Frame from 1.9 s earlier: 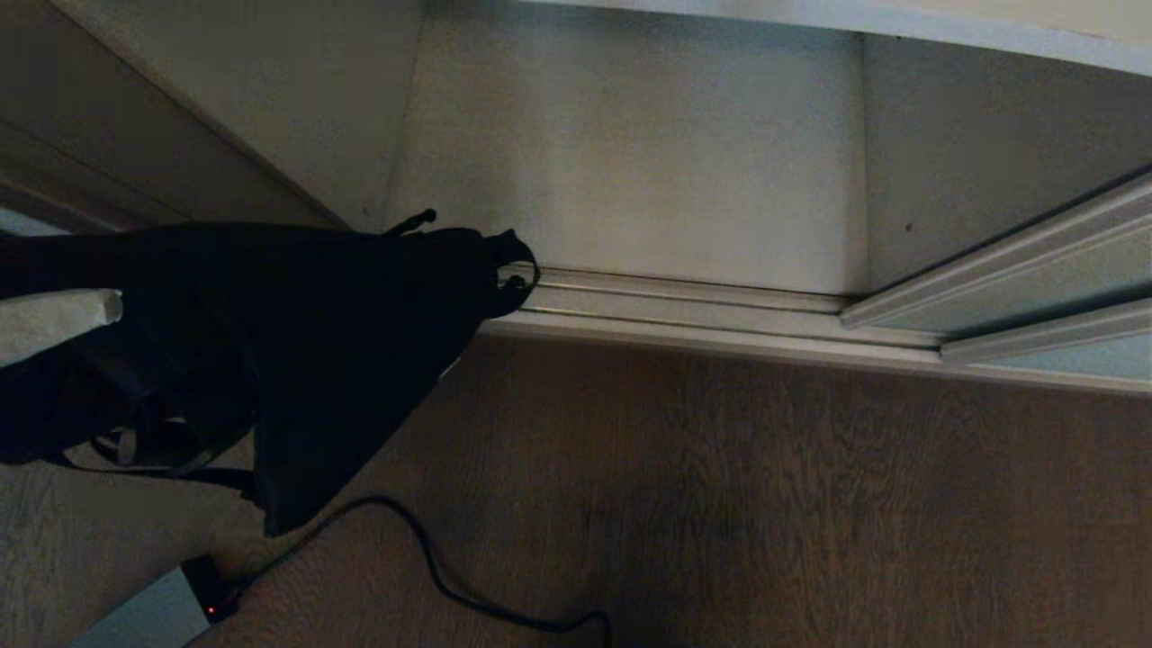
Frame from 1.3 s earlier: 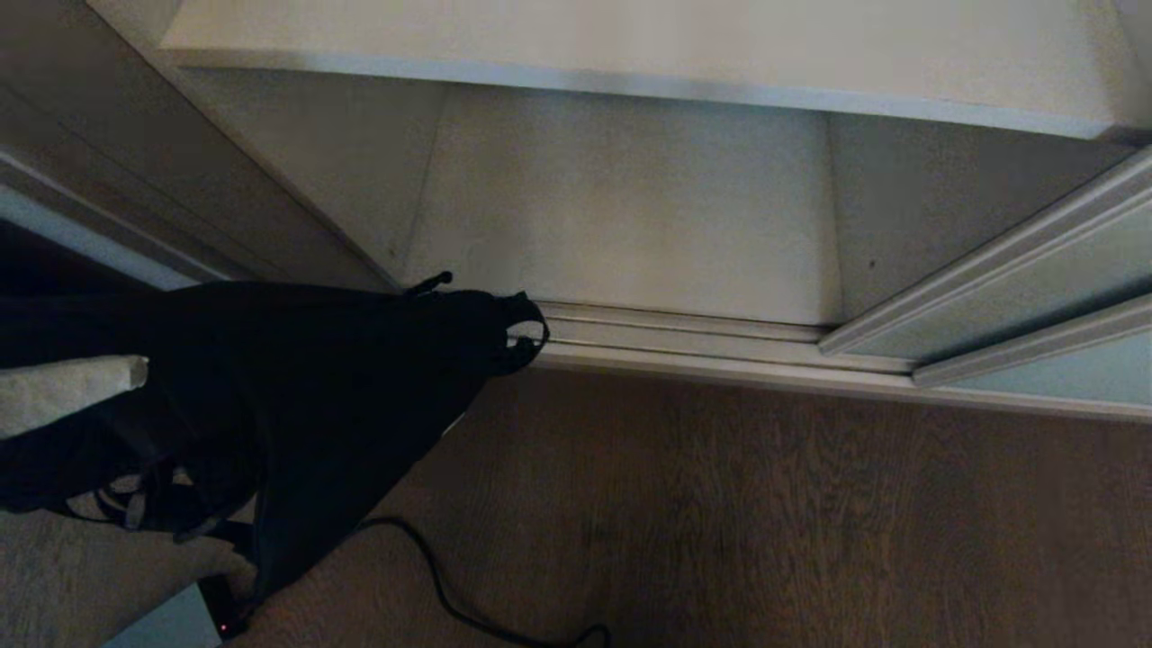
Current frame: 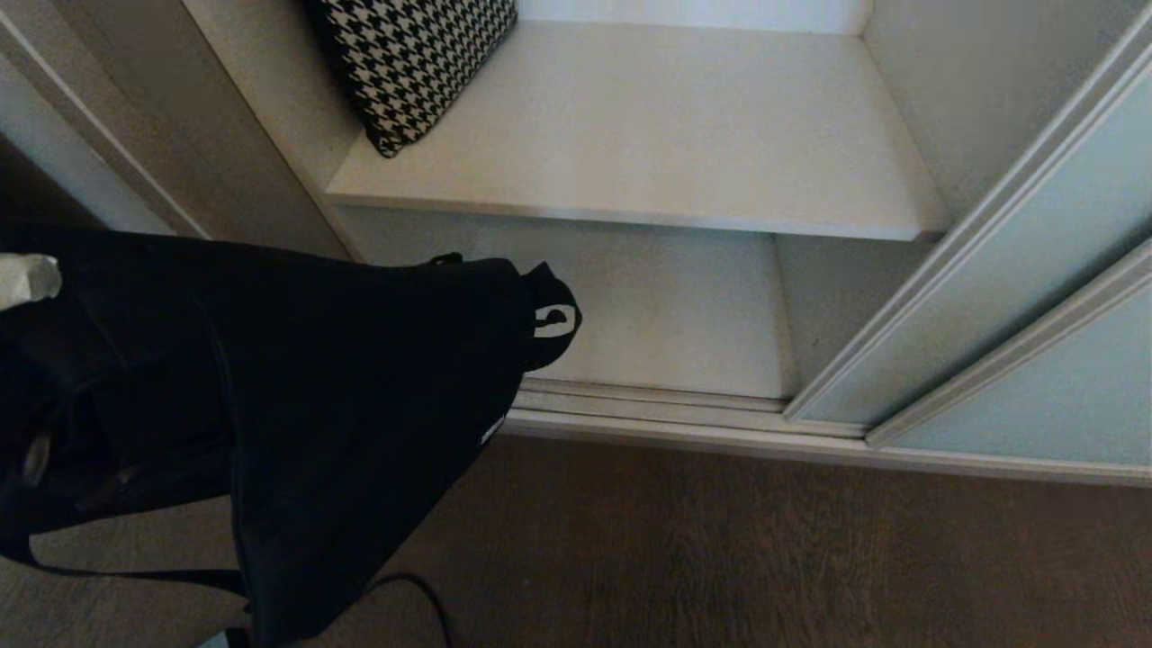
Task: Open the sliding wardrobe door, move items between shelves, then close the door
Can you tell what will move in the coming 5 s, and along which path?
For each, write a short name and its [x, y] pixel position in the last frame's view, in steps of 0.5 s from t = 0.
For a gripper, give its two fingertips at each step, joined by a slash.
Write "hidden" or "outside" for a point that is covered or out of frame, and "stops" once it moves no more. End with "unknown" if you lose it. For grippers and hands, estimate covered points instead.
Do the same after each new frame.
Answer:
black backpack: [266, 410] [259, 404] [254, 385] [270, 317] [313, 215] [394, 140] [470, 76] [496, 83] [506, 88] [512, 91] [477, 94]
frosted glass sliding wardrobe door: [1058, 382] [1055, 384] [1055, 385] [1055, 385] [1055, 385] [1055, 385] [1055, 385] [1055, 385] [1051, 413] [1044, 463] [1042, 464]
robot's left gripper: [1, 228]/[1, 229] outside outside outside outside outside outside outside outside outside outside

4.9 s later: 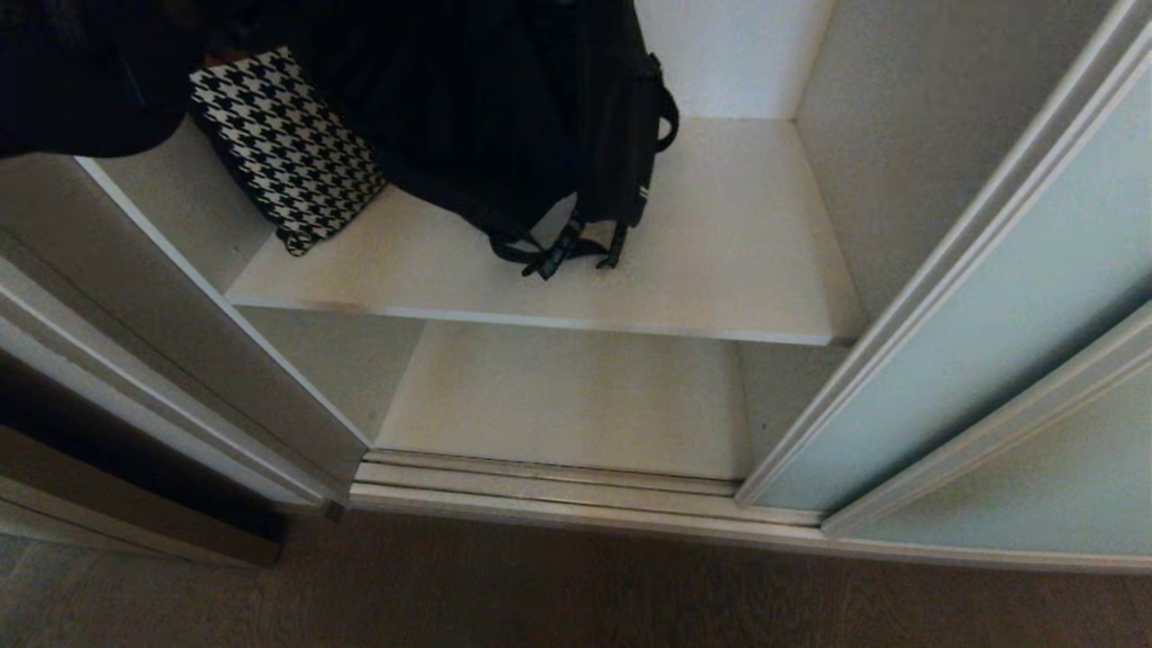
black backpack: [482, 97] [438, 77] [429, 87] [434, 94] [443, 97] [459, 97] [473, 97] stops

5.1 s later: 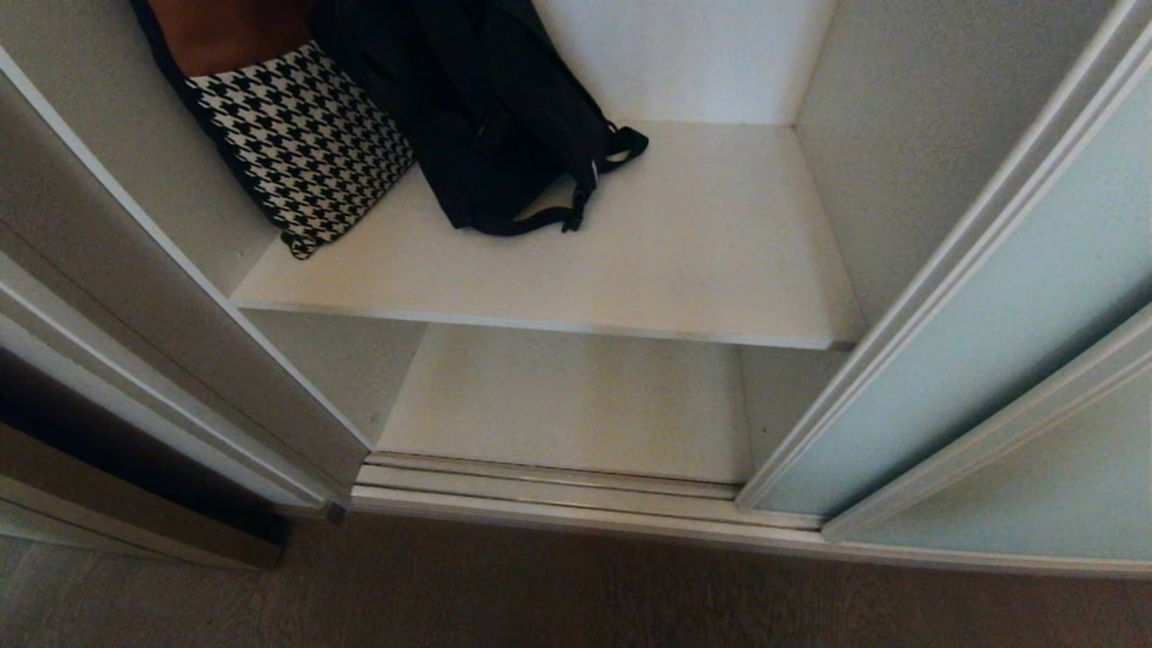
black backpack: [473, 103] [473, 103] [473, 103] [479, 95] [490, 83] stops
frosted glass sliding wardrobe door: [1042, 464] [1042, 464] [1042, 464] [1041, 435] [1039, 385] [1037, 373] stops

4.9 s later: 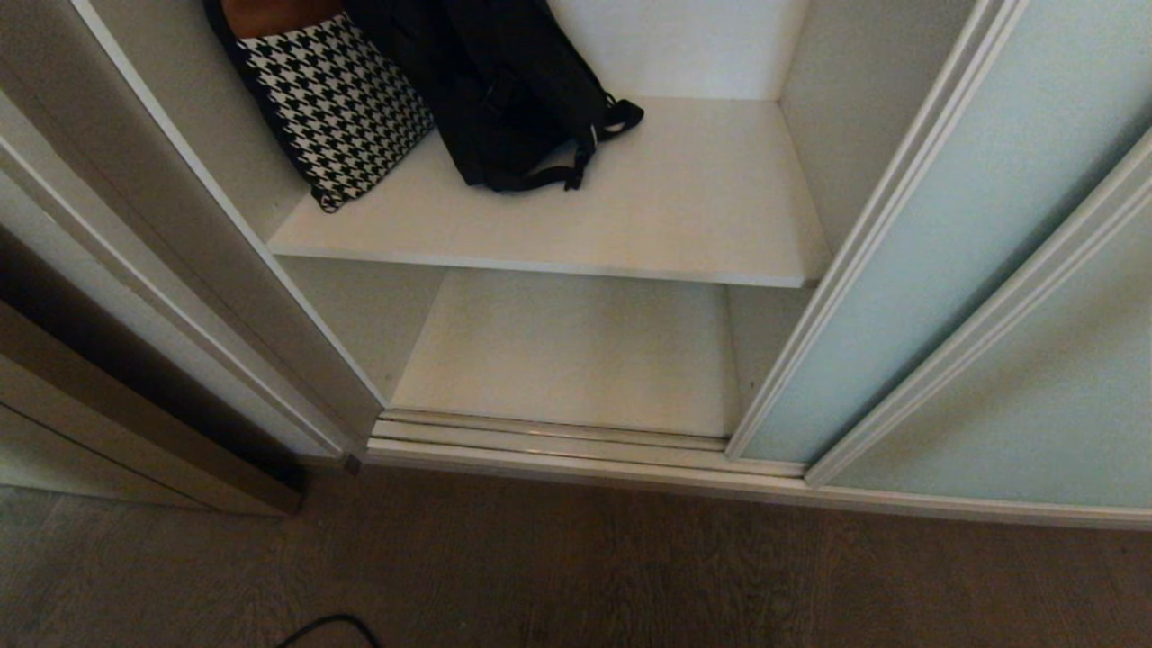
frosted glass sliding wardrobe door: [1037, 373] [1037, 373] [1037, 373] [1037, 373] [1037, 373] [1036, 370] [1035, 367] [1033, 364] [1025, 345] [1013, 314] [1001, 300]
robot's right gripper: outside outside outside outside outside outside outside outside [1150, 111]/[1150, 113] [1143, 94]/[1142, 96] outside

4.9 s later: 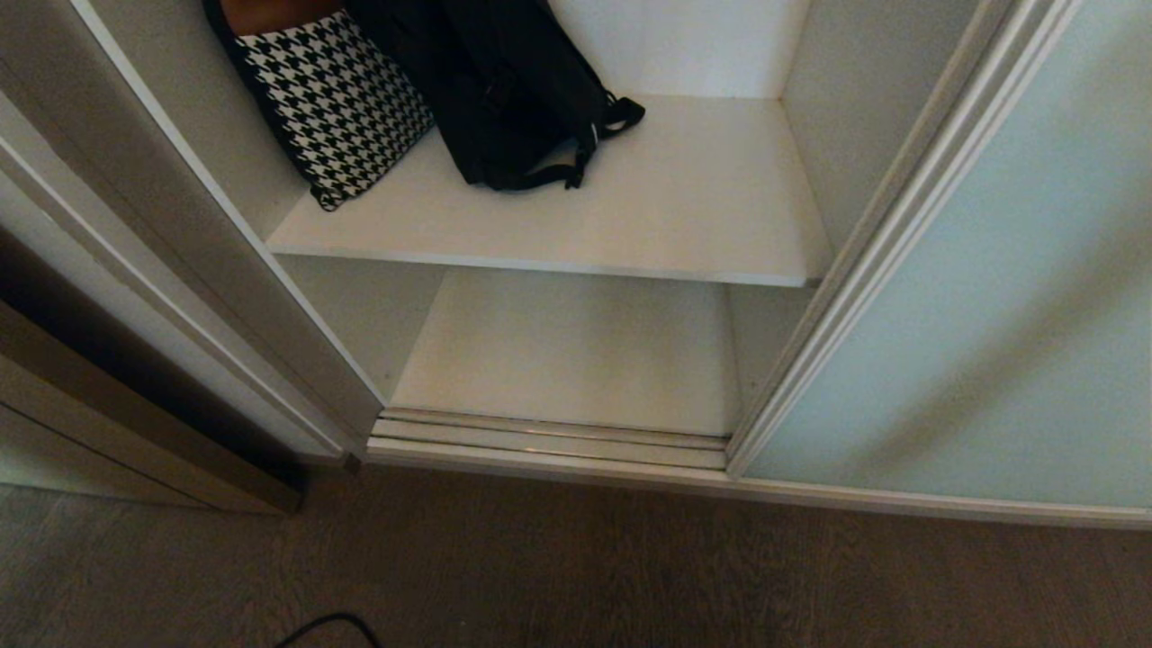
frosted glass sliding wardrobe door: [1003, 301] [993, 295] [988, 293] [987, 293] [987, 292] [977, 286] [943, 271] [903, 258] [866, 247] [840, 241] [828, 239]
robot's right gripper: outside outside [1055, 57]/[1056, 58] [1010, 60]/[1012, 61] [964, 89]/[965, 90] [924, 100]/[925, 101] [813, 102]/[814, 103] [746, 74]/[748, 75] [1009, 71]/[1011, 72] outside outside

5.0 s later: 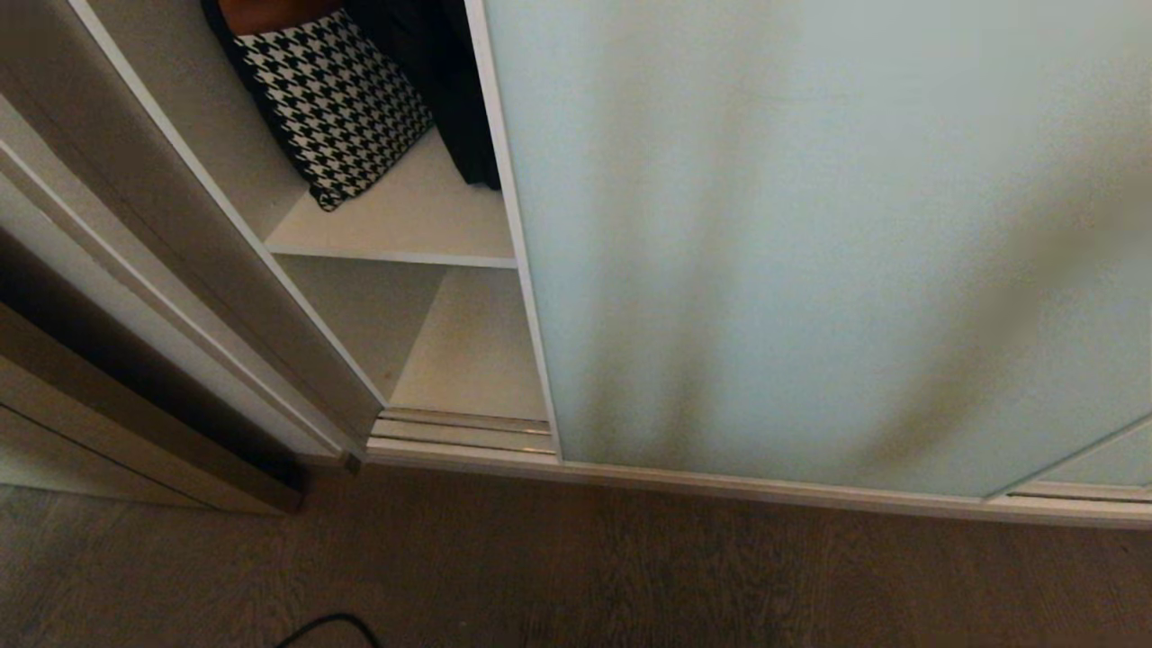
frosted glass sliding wardrobe door: [828, 239] [825, 238] [824, 238] [824, 238] [824, 238] [824, 238] [821, 237] [801, 234] [769, 229] [738, 224] [711, 218]

